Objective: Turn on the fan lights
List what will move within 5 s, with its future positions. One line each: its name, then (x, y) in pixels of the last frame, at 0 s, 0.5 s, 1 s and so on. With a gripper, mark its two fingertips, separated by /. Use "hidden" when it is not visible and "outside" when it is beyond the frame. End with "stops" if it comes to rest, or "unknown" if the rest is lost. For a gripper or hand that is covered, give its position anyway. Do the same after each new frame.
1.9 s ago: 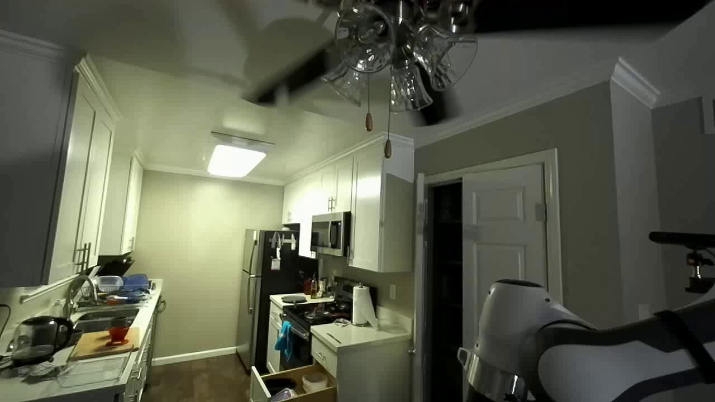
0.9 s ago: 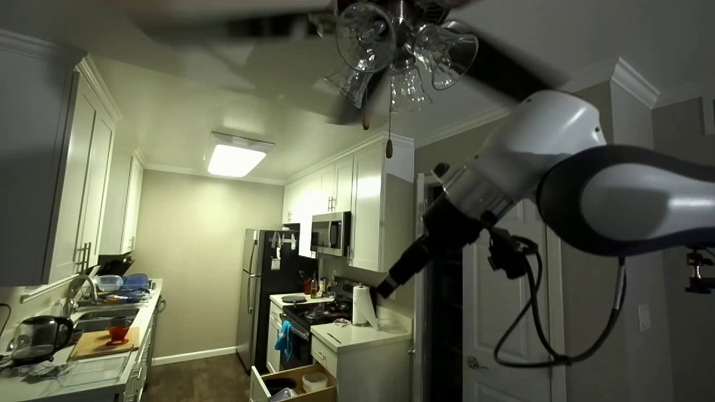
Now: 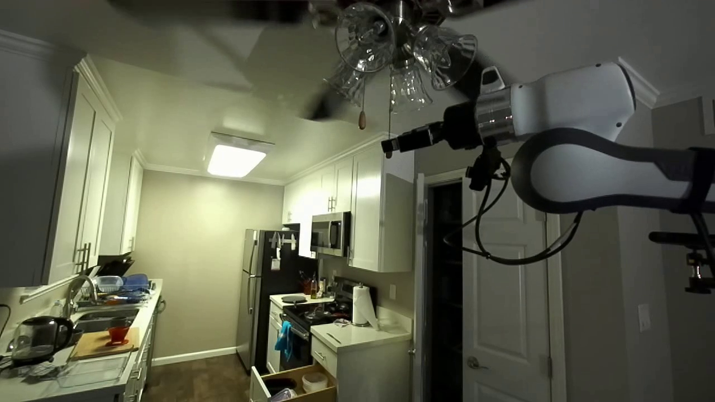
gripper: (403, 140)/(383, 148) (405, 137)/(385, 145) (410, 154)/(389, 158) (410, 165)/(387, 165) (403, 164)/(379, 161) (408, 141)/(385, 133) (396, 138)/(385, 134) (389, 135)/(389, 135) (384, 148)/(383, 148) (390, 154)/(377, 151) (387, 151)/(374, 148)

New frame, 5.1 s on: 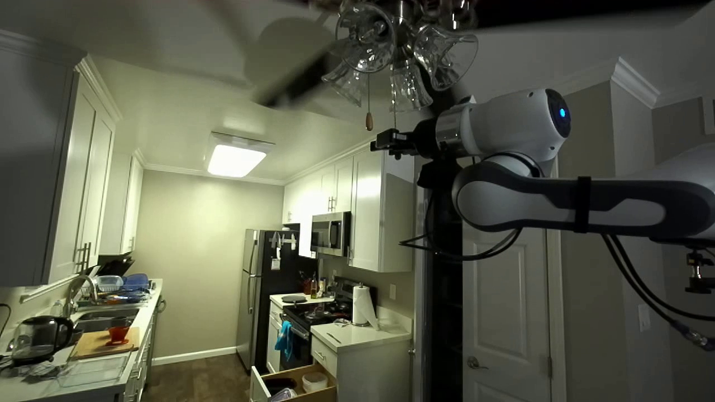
gripper: (389, 151)/(373, 147) (397, 153)/(370, 147) (413, 153)/(386, 148) (415, 150)/(388, 145) (414, 144)/(388, 140) (399, 147)/(385, 146) (409, 141)/(389, 139) (421, 133)/(395, 135) (428, 131)/(402, 135) (407, 147)/(380, 152) (392, 158)/(370, 163)

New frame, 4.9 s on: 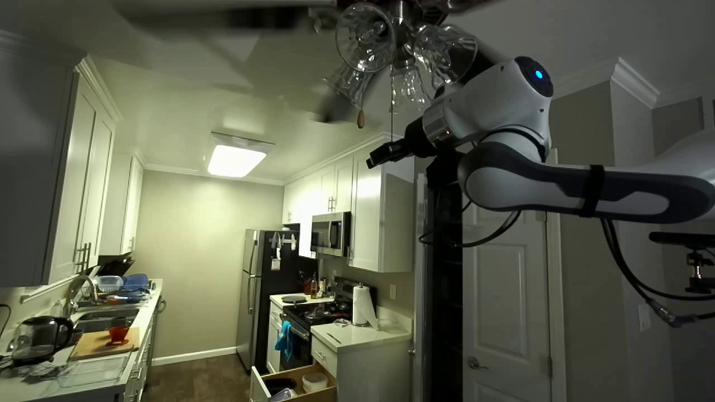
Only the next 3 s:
gripper: (394, 158)/(370, 163) (386, 153)/(375, 156) (387, 159)/(381, 160) (394, 164)/(389, 165) (394, 163)/(383, 167) (403, 188)/(381, 198) (410, 206)/(387, 221)

